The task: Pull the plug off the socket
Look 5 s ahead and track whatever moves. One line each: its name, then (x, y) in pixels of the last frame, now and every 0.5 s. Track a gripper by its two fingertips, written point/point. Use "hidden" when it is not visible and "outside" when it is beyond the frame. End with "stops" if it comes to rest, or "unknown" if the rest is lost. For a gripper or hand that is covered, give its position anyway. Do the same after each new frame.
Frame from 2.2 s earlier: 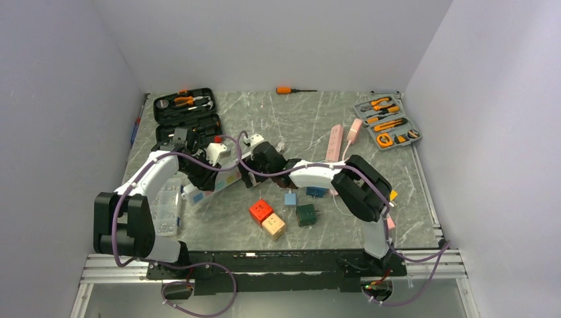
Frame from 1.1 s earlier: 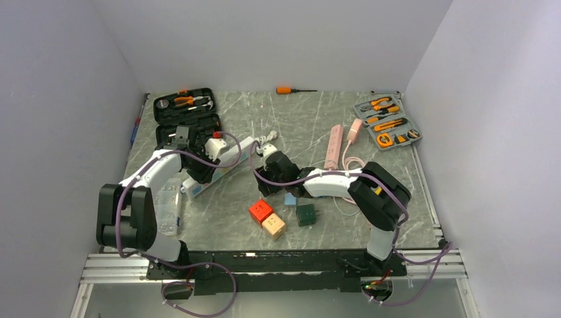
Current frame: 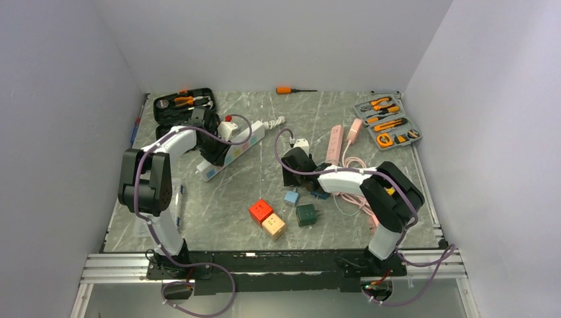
red cube adapter: (260, 211) (260, 211) (260, 211) (260, 211) (260, 211) (261, 211) (262, 212) (262, 210) (262, 193) (254, 185) (244, 188)
tan cube adapter: (273, 226) (273, 226) (273, 226) (273, 226) (273, 226) (273, 226) hidden hidden hidden (266, 199) (257, 201)
robot's left gripper: (219, 161)/(223, 165) (218, 162)/(227, 170) (210, 159)/(225, 171) (199, 156)/(213, 167) (199, 153)/(213, 167) (200, 151)/(214, 164) (196, 148)/(212, 159) (194, 155)/(211, 171) (200, 155)/(211, 182) (224, 175)/(224, 201) (238, 177)/(235, 200)
robot's right gripper: (287, 178)/(301, 176) (279, 168)/(293, 167) (275, 168)/(296, 166) (275, 162)/(299, 158) (264, 214)/(286, 198) (263, 225)/(283, 209) (262, 237)/(282, 220) (265, 231)/(278, 220) (267, 215)/(280, 205) (259, 206)/(270, 196) (251, 210)/(261, 200)

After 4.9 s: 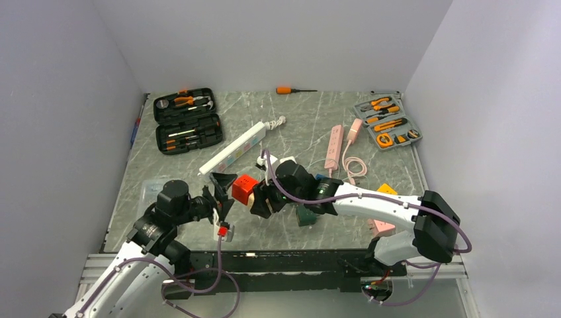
red cube adapter: (245, 189) (241, 187) (238, 187) (237, 188) (240, 187) (239, 184) (219, 183) hidden hidden hidden (235, 196)
tan cube adapter: (258, 201) (254, 199) (253, 200) (253, 200) (256, 199) (264, 202) (284, 210) hidden hidden hidden hidden
robot's left gripper: (238, 176)/(235, 199) (245, 176)/(240, 197) (247, 181)/(242, 197) (248, 184)/(243, 198) (252, 184)/(248, 197) (256, 183)/(252, 195) (228, 177)/(224, 190) (238, 192)/(232, 207) (240, 199)/(239, 216) (241, 191)/(244, 208) (242, 151)/(251, 174)
robot's right gripper: (251, 210)/(262, 200) (245, 210)/(255, 199) (244, 211)/(254, 201) (244, 211)/(253, 201) (249, 212)/(258, 202) (255, 211)/(264, 200) (279, 221)/(289, 211) (285, 211)/(299, 204) (277, 206)/(291, 200) (268, 195)/(281, 190) (277, 184)/(291, 182)

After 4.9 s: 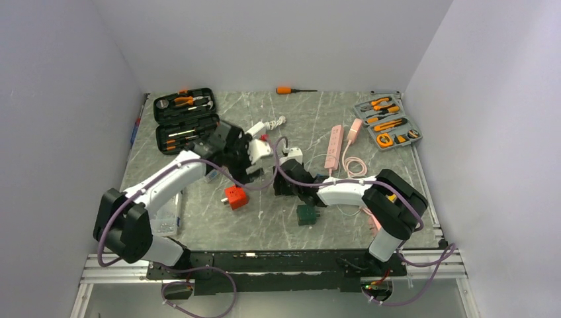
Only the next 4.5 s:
robot's left gripper: (245, 158)/(253, 181) (216, 160)/(228, 178) (196, 161)/(212, 176) (174, 161)/(194, 169) (170, 166)/(193, 167) (173, 158)/(197, 160) (174, 150)/(198, 153) stops
robot's right gripper: (275, 185)/(289, 183) (276, 183)/(297, 180) (278, 175)/(301, 170) (331, 147)/(356, 154) (361, 158)/(385, 169) (368, 155)/(391, 166) (371, 149)/(394, 159) (365, 154)/(389, 163) (359, 141)/(382, 147) (364, 153)/(388, 160)

